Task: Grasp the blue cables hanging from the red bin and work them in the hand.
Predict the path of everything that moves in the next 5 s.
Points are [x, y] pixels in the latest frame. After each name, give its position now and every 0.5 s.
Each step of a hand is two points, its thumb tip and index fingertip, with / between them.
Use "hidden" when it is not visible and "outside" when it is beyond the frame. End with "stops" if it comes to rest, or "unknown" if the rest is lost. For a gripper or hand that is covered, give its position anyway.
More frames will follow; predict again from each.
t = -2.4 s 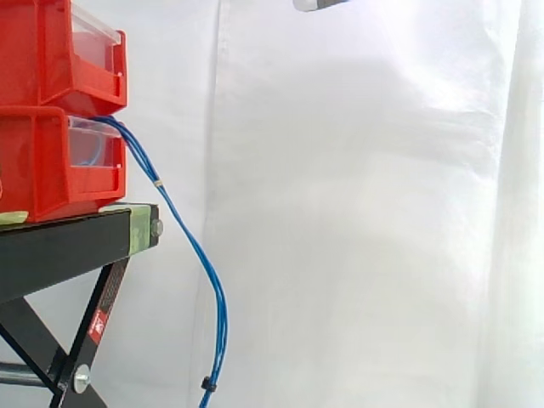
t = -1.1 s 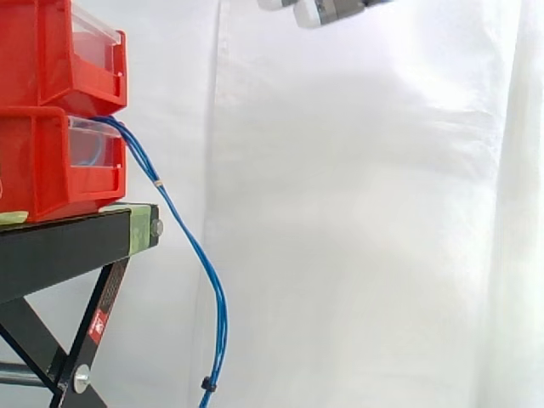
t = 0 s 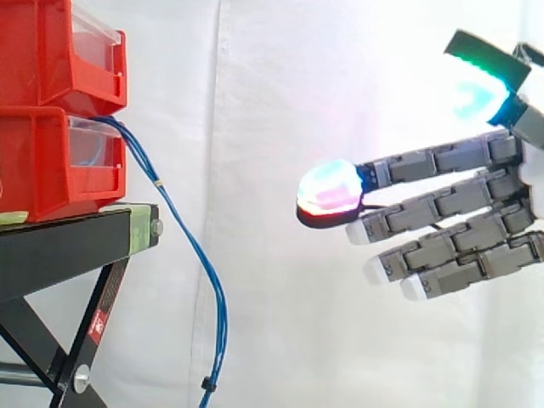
blue cable bundle: [196, 253] [196, 253] [196, 253] [195, 253] [216, 252] [225, 257] [257, 242] [272, 228] [288, 214] [302, 204] [309, 191]
five-fingered robot hand: [445, 85]/[308, 196] [406, 236]/[298, 316] [314, 267]/[220, 342] [241, 232]/[156, 316] [210, 233]/[130, 328] [207, 234]/[124, 333] [218, 225]/[125, 344] [243, 207]/[180, 318] [269, 188]/[235, 292] [289, 177]/[276, 270] [297, 152]/[288, 235]

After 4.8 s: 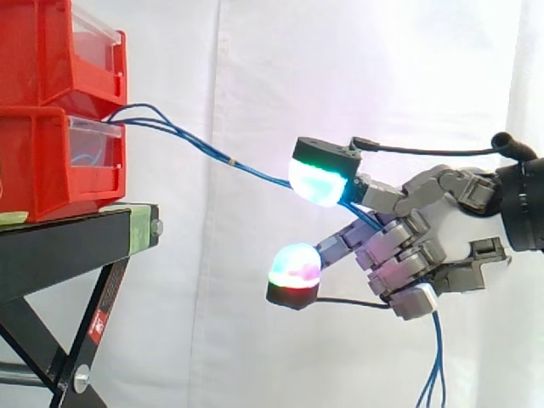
blue cable bundle: [309, 202] [308, 174] [304, 145] [299, 137] [295, 133] [290, 126] [285, 120] [284, 119] [285, 119] [285, 119] [282, 115]
five-fingered robot hand: [297, 178]/[289, 262] [298, 111]/[286, 196] [292, 65]/[284, 145] [282, 58]/[278, 130] [269, 53]/[270, 119] [255, 44]/[258, 107] [241, 34]/[246, 94] [233, 29]/[240, 89] [228, 26]/[236, 85] [222, 22]/[232, 81] [212, 18]/[224, 74]

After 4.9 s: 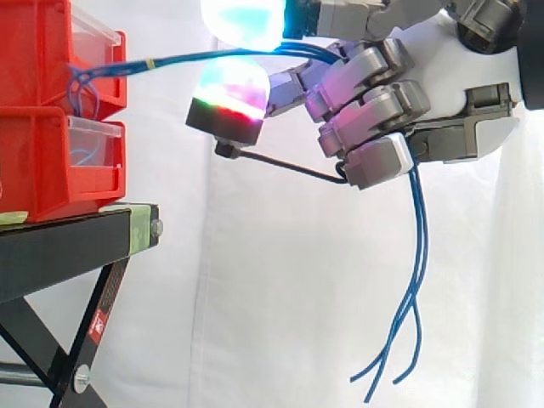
blue cable bundle: [282, 116] [282, 112] [282, 111] [282, 110] [283, 124] [282, 182] [279, 212] [280, 214] [267, 245] [270, 264] [274, 270]
five-fingered robot hand: [213, 19]/[225, 75] [207, 17]/[221, 69] [206, 15]/[219, 66] [205, 14]/[218, 64] [202, 33]/[216, 83] [190, 117]/[209, 164] [180, 166]/[201, 211] [182, 169]/[203, 213] [151, 207]/[178, 262] [175, 239]/[200, 296] [199, 252]/[220, 308]

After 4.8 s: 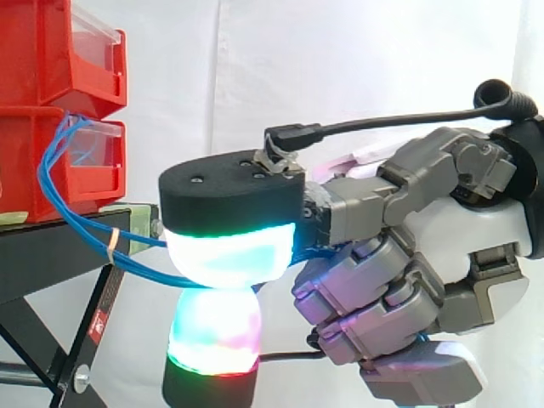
blue cable bundle: [272, 275] [277, 262] [243, 214] [243, 203] [243, 203] [239, 202] [250, 207] [252, 203] [253, 206] [253, 210] [254, 211]
five-fingered robot hand: [189, 258]/[212, 316] [214, 241]/[231, 296] [192, 178]/[210, 226] [197, 158]/[212, 202] [203, 162]/[218, 203] [208, 167]/[221, 205] [212, 176]/[215, 212] [218, 155]/[209, 210] [217, 167]/[206, 212] [216, 180]/[202, 215] [215, 182]/[201, 216]

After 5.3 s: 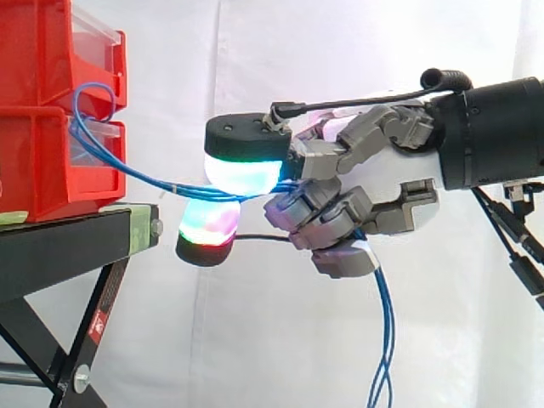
blue cable bundle: [254, 210] [259, 212] [265, 209] [270, 206] [262, 198] [254, 190] [257, 190] [259, 191] [257, 191] [261, 190] [268, 186]
five-fingered robot hand: [216, 173]/[203, 217] [219, 173]/[222, 219] [220, 161]/[234, 214] [223, 165]/[241, 210] [219, 160]/[237, 202] [215, 155]/[230, 195] [216, 155]/[229, 194] [218, 156]/[228, 195] [221, 158]/[229, 197] [227, 153]/[236, 200] [235, 143]/[245, 199]

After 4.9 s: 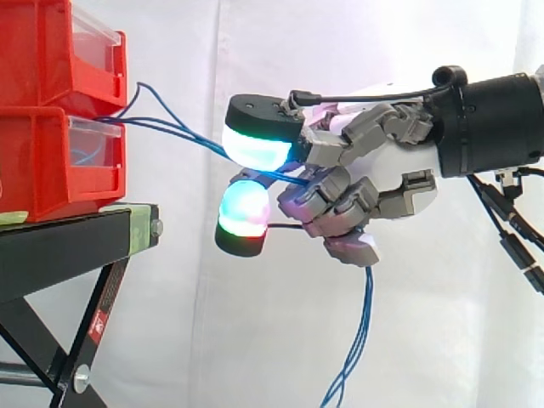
blue cable bundle: [267, 188] [274, 178] [281, 167] [289, 160] [294, 163] [294, 154] [296, 142] [298, 140] [295, 133] [293, 136] [292, 144]
five-fingered robot hand: [231, 146]/[242, 202] [249, 132]/[258, 188] [267, 118]/[274, 174] [283, 110]/[289, 165] [292, 122]/[299, 170] [294, 124]/[303, 162] [298, 103]/[307, 146] [297, 107]/[310, 143] [293, 100]/[302, 135] [291, 104]/[296, 139] [289, 111]/[292, 149]

